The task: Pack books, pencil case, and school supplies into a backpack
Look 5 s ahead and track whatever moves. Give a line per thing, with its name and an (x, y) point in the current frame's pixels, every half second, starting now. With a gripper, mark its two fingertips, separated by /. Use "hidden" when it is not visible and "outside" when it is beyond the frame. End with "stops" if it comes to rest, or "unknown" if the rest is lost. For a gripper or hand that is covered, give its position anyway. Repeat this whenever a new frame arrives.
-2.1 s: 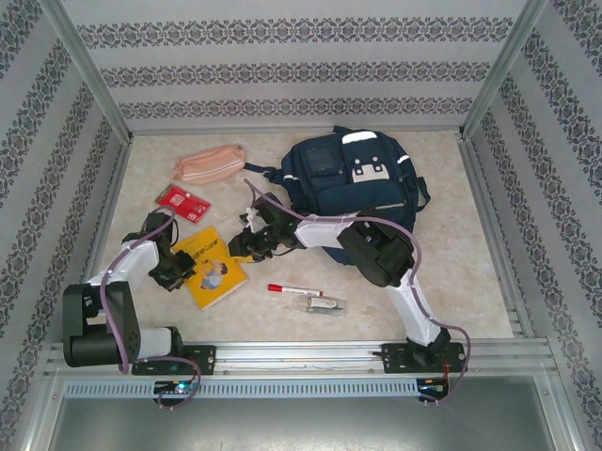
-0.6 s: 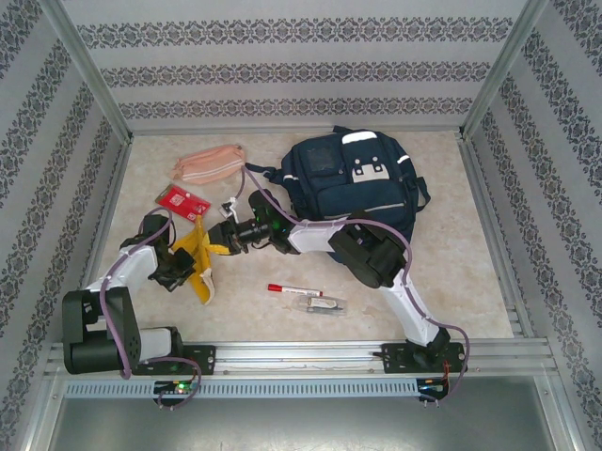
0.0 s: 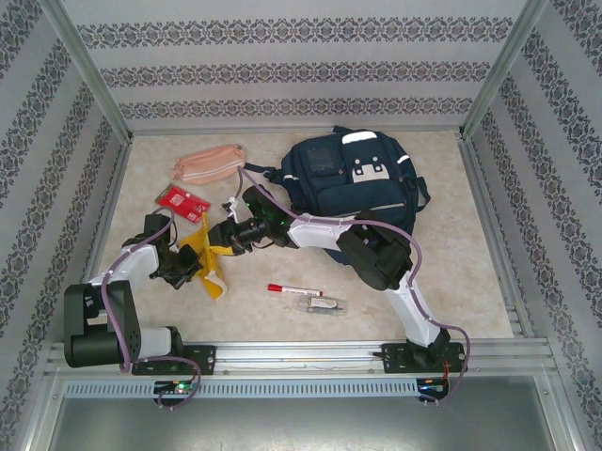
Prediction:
yellow book: (203, 257) (205, 257) (214, 258) (219, 259) (222, 262) (221, 262) (219, 260) (248, 235) (319, 179) (431, 196) (439, 206)
left gripper: (201, 260)/(192, 279) (201, 260)/(192, 279) (201, 260)/(192, 279) (202, 260)/(192, 279) (202, 260)/(193, 278) (202, 260)/(193, 278) (204, 261)/(194, 278) (225, 248)/(217, 262) (270, 213)/(270, 218) (328, 206)/(341, 232) (346, 218)/(353, 232)
right gripper: (208, 234)/(211, 249) (209, 234)/(213, 249) (227, 230)/(240, 247) (238, 245)/(243, 255) (233, 257)/(237, 267) (231, 262)/(238, 269) (225, 260)/(235, 267) (256, 242)/(261, 249) (322, 204)/(325, 212) (414, 217)/(417, 223) (419, 224)/(423, 231)

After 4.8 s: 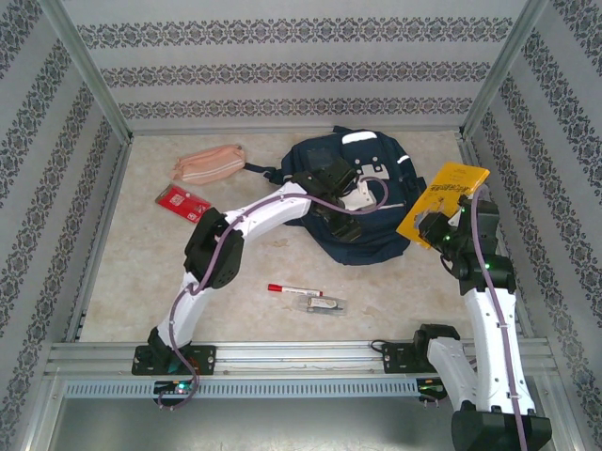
yellow book: (442, 205) (434, 209) (413, 210) (388, 210) (363, 210) (364, 199) (364, 187) (365, 180) hidden (359, 179) hidden
left gripper: (346, 218)/(356, 236) (345, 218)/(349, 226) (344, 203)/(347, 208) (343, 185)/(347, 189) (342, 166)/(346, 169) stops
right gripper: (421, 224)/(425, 230) (415, 225)/(419, 232) (401, 226)/(405, 232) (385, 226)/(389, 233) (370, 226)/(373, 233) (366, 212)/(369, 218) (363, 197)/(366, 204) (369, 193)/(371, 200) (360, 199)/(363, 206) (346, 207)/(350, 213) (338, 209)/(341, 216)

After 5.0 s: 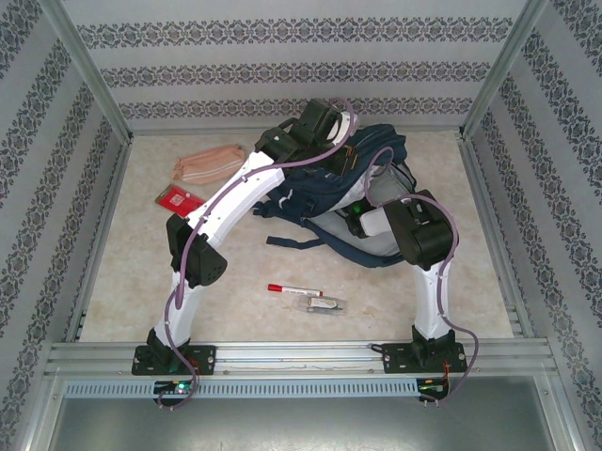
navy blue backpack: (343, 193) (342, 191) (338, 194) (340, 196) (340, 196) (340, 196) (338, 196) (339, 197) (330, 191) (333, 192) (337, 193)
left gripper: (346, 167)/(350, 169) (342, 164)/(346, 166) (340, 176)/(344, 178) (338, 197)/(342, 198) (320, 205)/(322, 211) (297, 210)/(297, 221) (286, 204)/(281, 214) (283, 204)/(278, 212) (293, 213)/(289, 219) (299, 220)/(295, 228) (301, 222)/(297, 232)
right gripper: (338, 209)/(341, 216) (334, 206)/(338, 213) (361, 197)/(367, 209) (377, 215)/(388, 234) (365, 220)/(373, 238) (347, 221)/(350, 234) (334, 234)/(335, 247) (330, 241)/(334, 251) (348, 232)/(352, 239) (323, 231)/(326, 243) (303, 237)/(306, 248)

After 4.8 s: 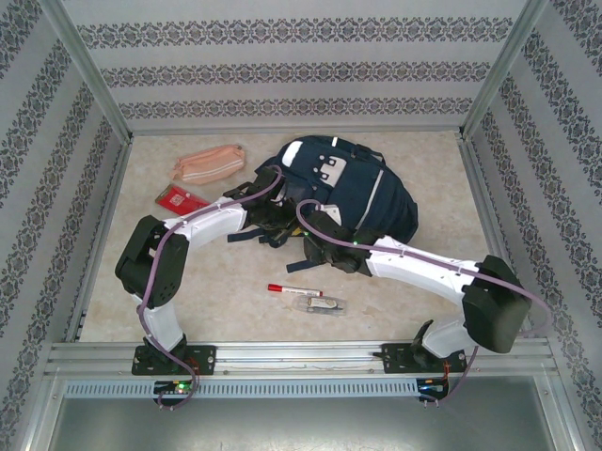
navy blue backpack: (337, 193) (337, 193) (338, 194) (338, 195) (337, 196) (335, 197) (335, 198) (335, 198) (337, 198) (343, 203) (359, 214)
left gripper: (301, 222)/(297, 232) (301, 222)/(297, 232) (301, 222)/(297, 231) (304, 222)/(299, 232) (300, 223)/(294, 233) (293, 225)/(287, 235) (294, 228)/(287, 237) (294, 229)/(288, 238) (293, 225)/(287, 234) (294, 215)/(285, 222) (302, 205)/(282, 211)
right gripper: (304, 238)/(307, 250) (301, 237)/(304, 246) (297, 236)/(301, 241) (325, 242)/(327, 250) (338, 252)/(339, 261) (337, 259)/(339, 269) (324, 252)/(325, 262) (323, 251)/(325, 261) (337, 256)/(339, 265) (349, 262)/(351, 269) (315, 256)/(318, 264)

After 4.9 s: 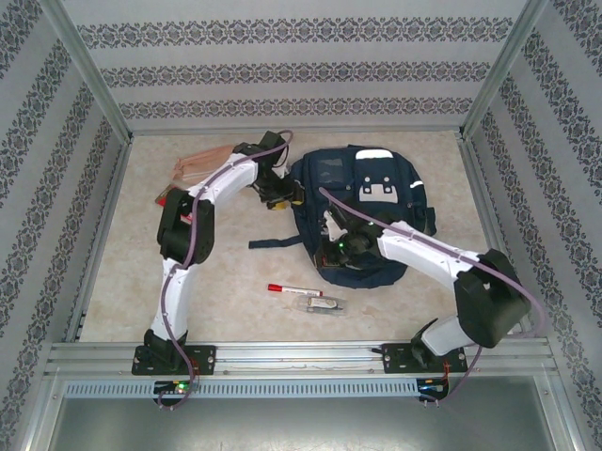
navy blue backpack: (359, 214) (356, 214) (353, 213) (356, 213) (353, 207) (348, 206) (350, 204) (352, 200) (347, 198) (340, 199) (340, 200)
left gripper: (302, 201)/(282, 207) (301, 219)/(282, 230) (301, 235)/(284, 249) (300, 236)/(289, 244) (295, 220)/(278, 231) (299, 224)/(279, 241) (300, 227)/(287, 239) (293, 218)/(288, 226) (289, 213)/(284, 220) (288, 213)/(282, 221) (287, 219)/(283, 227)
right gripper: (317, 257)/(320, 265) (306, 252)/(309, 262) (298, 248)/(302, 261) (315, 258)/(320, 268) (333, 264)/(338, 273) (316, 255)/(322, 264) (321, 258)/(326, 266) (351, 260)/(355, 267) (345, 251)/(349, 258) (324, 242)/(328, 251) (340, 247)/(344, 254)

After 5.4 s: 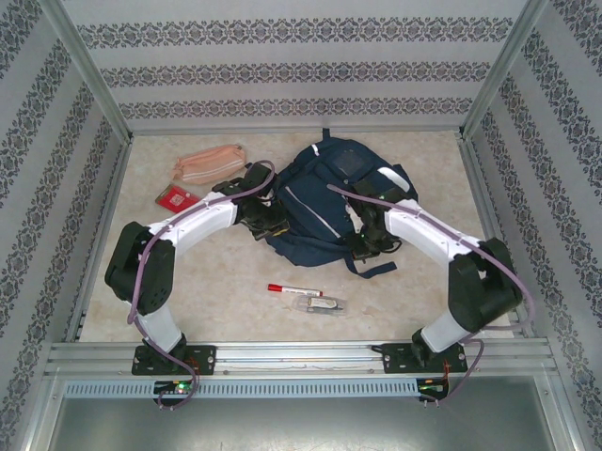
navy blue backpack: (340, 201) (343, 199) (344, 199) (345, 201) (346, 202) (346, 200) (344, 195) (343, 191) stops
left gripper: (287, 224)/(283, 232) (294, 224)/(290, 232) (308, 224)/(299, 233) (333, 222)/(320, 233) (350, 228)/(341, 240) (355, 239)/(346, 250) (355, 237)/(347, 247) (356, 231)/(349, 239) (359, 222)/(351, 231) (360, 217)/(352, 226) (358, 215)/(350, 225)
right gripper: (353, 250)/(357, 257) (372, 241)/(377, 248) (386, 232)/(390, 240) (396, 223)/(397, 233) (395, 221)/(394, 234) (392, 221)/(391, 235) (390, 218)/(388, 232) (387, 213)/(386, 226) (385, 206)/(385, 217) (383, 202)/(384, 212) (382, 201)/(383, 211)

